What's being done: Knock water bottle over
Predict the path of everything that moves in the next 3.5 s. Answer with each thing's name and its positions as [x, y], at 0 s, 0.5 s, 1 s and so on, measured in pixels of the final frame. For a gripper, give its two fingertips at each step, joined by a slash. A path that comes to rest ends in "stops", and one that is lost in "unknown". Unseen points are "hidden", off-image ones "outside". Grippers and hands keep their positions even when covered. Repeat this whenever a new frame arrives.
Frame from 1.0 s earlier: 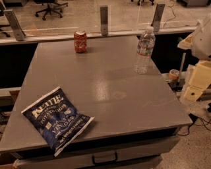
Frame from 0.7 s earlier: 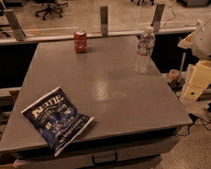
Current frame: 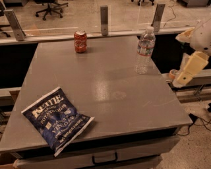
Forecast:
clear plastic water bottle: [145, 51] [145, 51] [145, 51] [140, 53] [127, 58] [122, 64] [116, 69] [112, 72]
robot gripper: [177, 38]/[176, 84] [169, 36]/[165, 78] [160, 35]/[155, 72] [148, 37]/[144, 72] [131, 42]/[131, 77] [134, 33]/[133, 70] [137, 24]/[136, 64] [139, 18]/[137, 59]

